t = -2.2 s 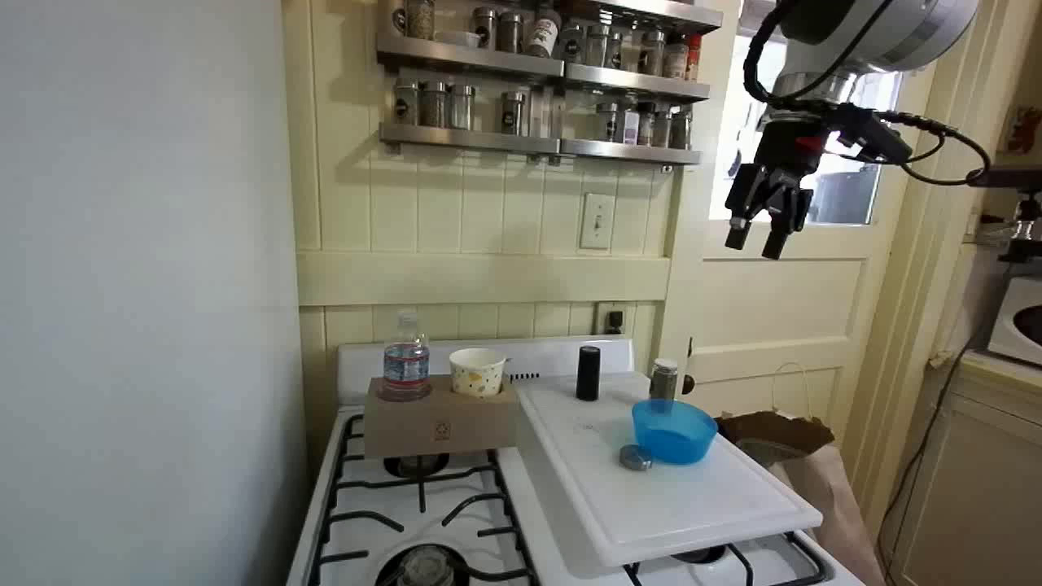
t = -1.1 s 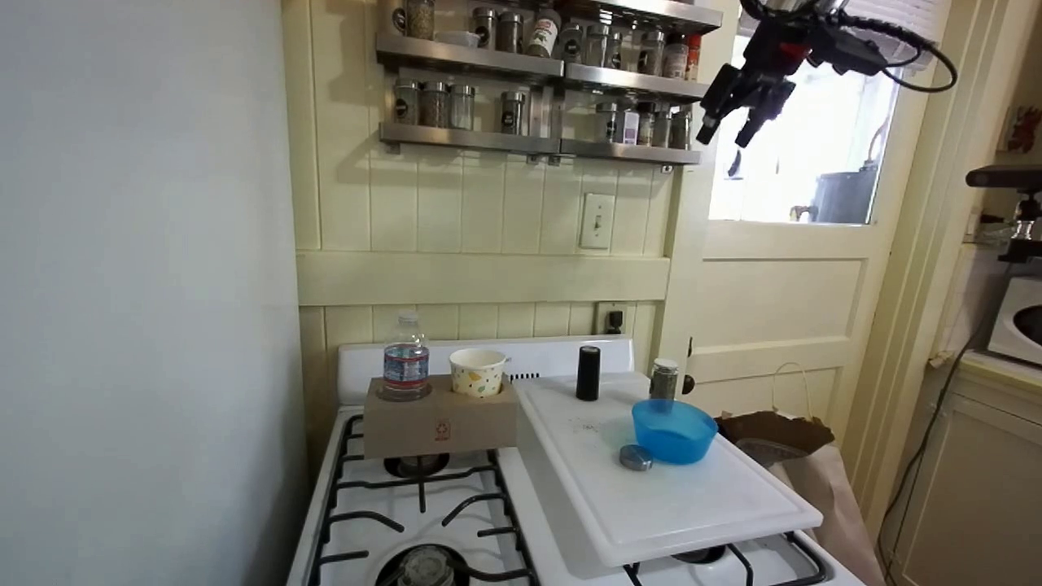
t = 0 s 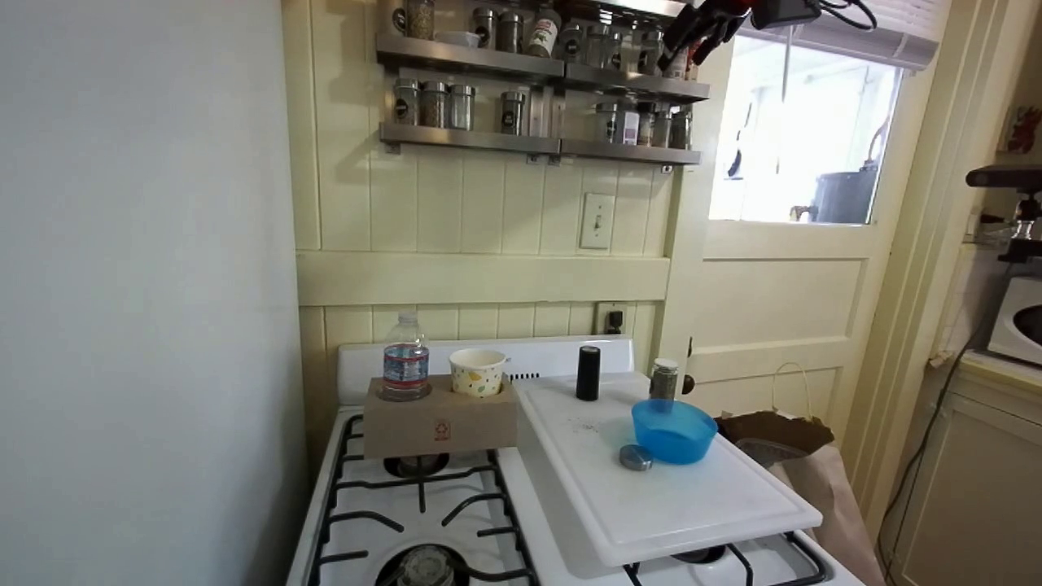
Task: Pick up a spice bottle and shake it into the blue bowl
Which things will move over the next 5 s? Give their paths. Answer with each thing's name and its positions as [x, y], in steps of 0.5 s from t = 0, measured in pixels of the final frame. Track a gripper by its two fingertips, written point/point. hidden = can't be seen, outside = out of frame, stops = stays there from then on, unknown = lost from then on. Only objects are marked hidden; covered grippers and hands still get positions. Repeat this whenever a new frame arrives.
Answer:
gripper: [695, 61]/[663, 68] [685, 51]/[651, 53] [683, 49]/[646, 48] [674, 55]/[638, 50] [662, 59]/[636, 55] [659, 62]/[638, 59] [657, 57]/[638, 56] [660, 40]/[642, 46] [652, 40]/[636, 52] [648, 39]/[635, 54] [660, 27]/[650, 44]

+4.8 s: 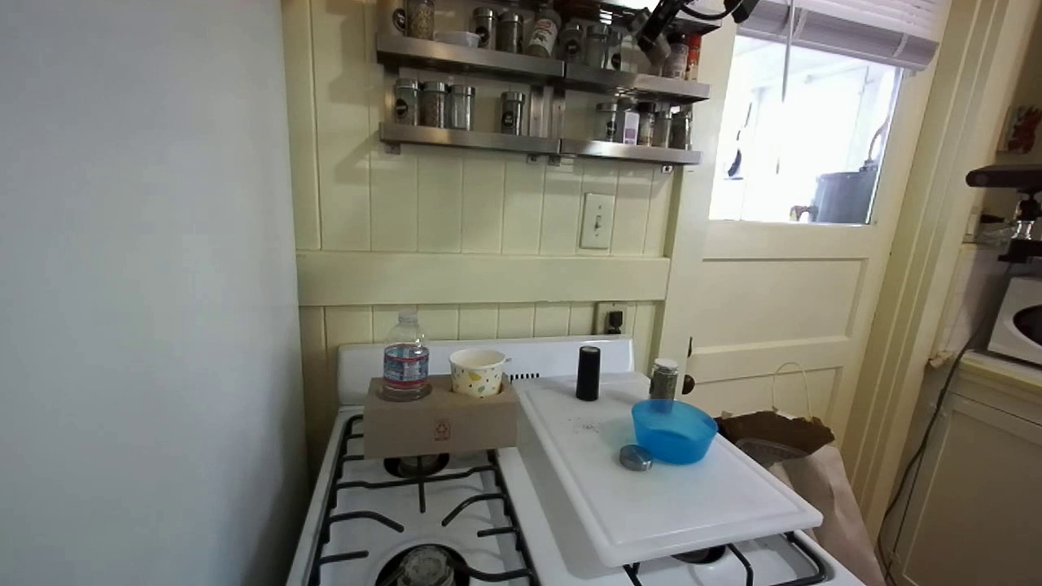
glass spice bottle with metal lid and dark label: [651, 41] [662, 51] [658, 77] [708, 145] [705, 194] [719, 194] [744, 221] [762, 255] [786, 270] [780, 263] [760, 271]
gripper: [655, 28]/[644, 45] [667, 42]/[657, 56] [665, 70]/[655, 80] [708, 145]/[705, 151] [706, 190]/[709, 197] [714, 188]/[718, 195] [741, 213]/[752, 219] [754, 252]/[770, 256] [776, 271]/[795, 273] [777, 257]/[790, 262] [765, 257]/[776, 264]

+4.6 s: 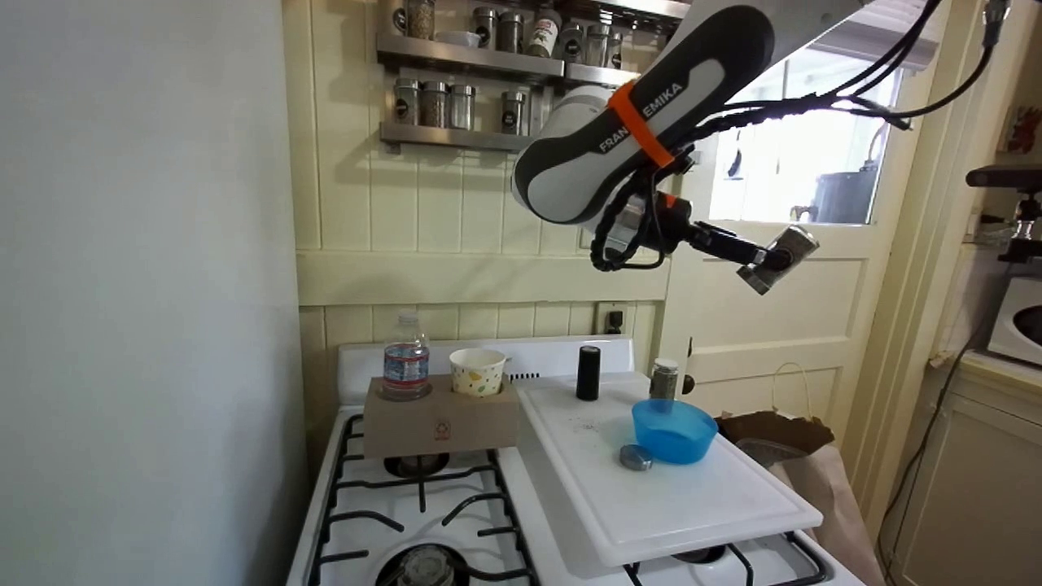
glass spice bottle with metal lid and dark label: [778, 260] [756, 274] [733, 287] [713, 299] [730, 297] [745, 295] [735, 300] [730, 302] [718, 298] [724, 296] [731, 288]
gripper: [769, 256]/[781, 262] [764, 258]/[775, 264] [711, 278]/[719, 289] [706, 294]/[714, 304] [721, 294]/[730, 302] [738, 290]/[747, 299] [731, 291]/[740, 299] [722, 300]/[731, 306] [709, 295]/[719, 301] [715, 291]/[727, 295] [716, 314]/[726, 321]

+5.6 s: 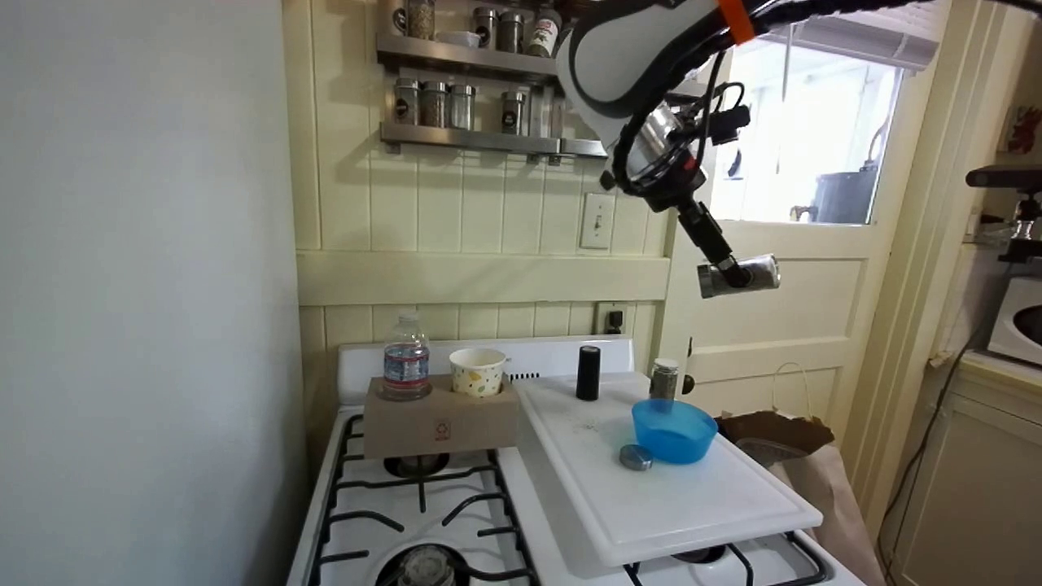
glass spice bottle with metal lid and dark label: [739, 277] [735, 243] [681, 243] [677, 165] [680, 138] [683, 112] [686, 70] [702, 54] [702, 63] [692, 56] [683, 49]
gripper: [733, 271]/[739, 281] [743, 231]/[745, 244] [686, 236]/[681, 249] [680, 154]/[672, 168] [690, 130]/[678, 144] [675, 115]/[660, 124] [698, 74]/[680, 72] [709, 58]/[693, 49] [715, 69]/[697, 64] [702, 59]/[682, 64] [697, 41]/[677, 51]

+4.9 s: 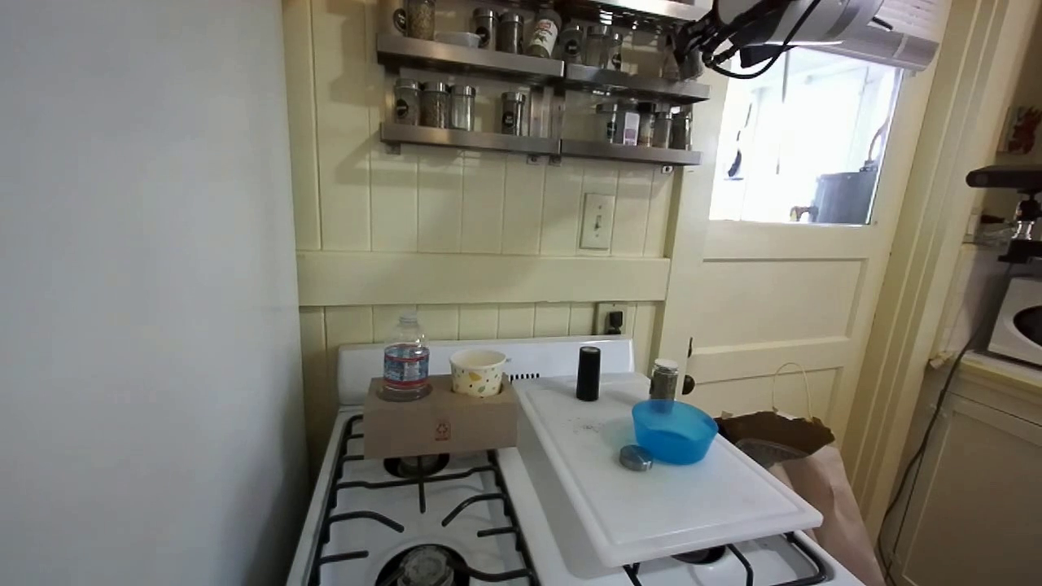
glass spice bottle with metal lid and dark label: [685, 50] [677, 46] [671, 49] [664, 49] [656, 52] [654, 54] [651, 54] [647, 54] [650, 54] stops
gripper: [697, 46]/[677, 55] [680, 35]/[661, 46] [674, 39]/[655, 52] [668, 38]/[650, 51] [662, 43]/[644, 56] [663, 50]/[644, 61] [661, 51]/[641, 57] [648, 55]/[628, 58] [659, 58]/[638, 59] [666, 61]/[646, 59] [679, 57]/[640, 52]

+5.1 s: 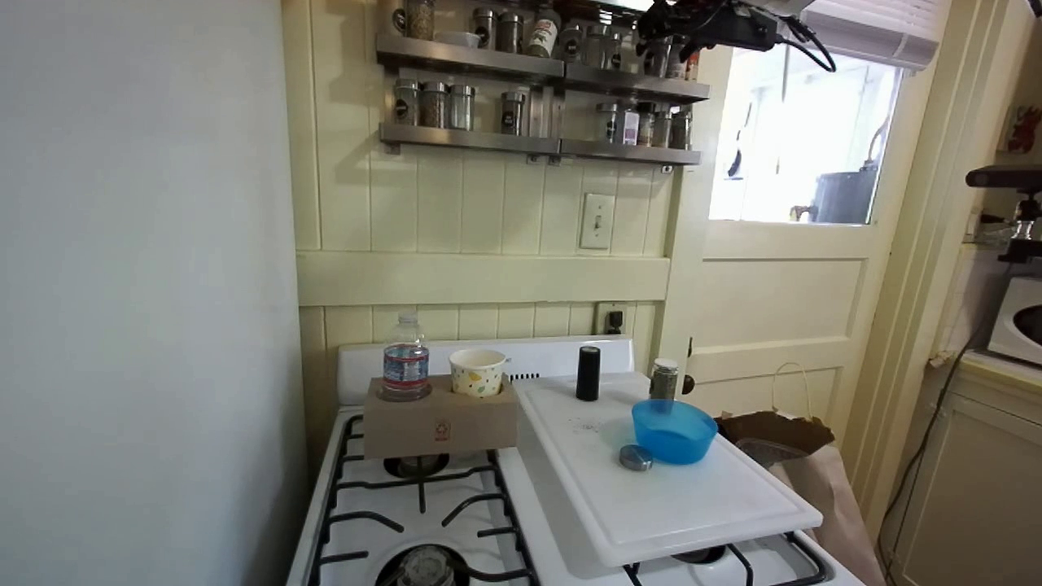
gripper: [680, 57]/[640, 52] [677, 53]/[638, 47] [671, 53]/[655, 50] [672, 50]/[672, 49] [669, 53]/[669, 53] [662, 55]/[661, 55] [659, 51]/[659, 50] [665, 49]/[664, 49] [696, 59]/[675, 50] [755, 97]/[729, 72] [763, 110]/[743, 81]

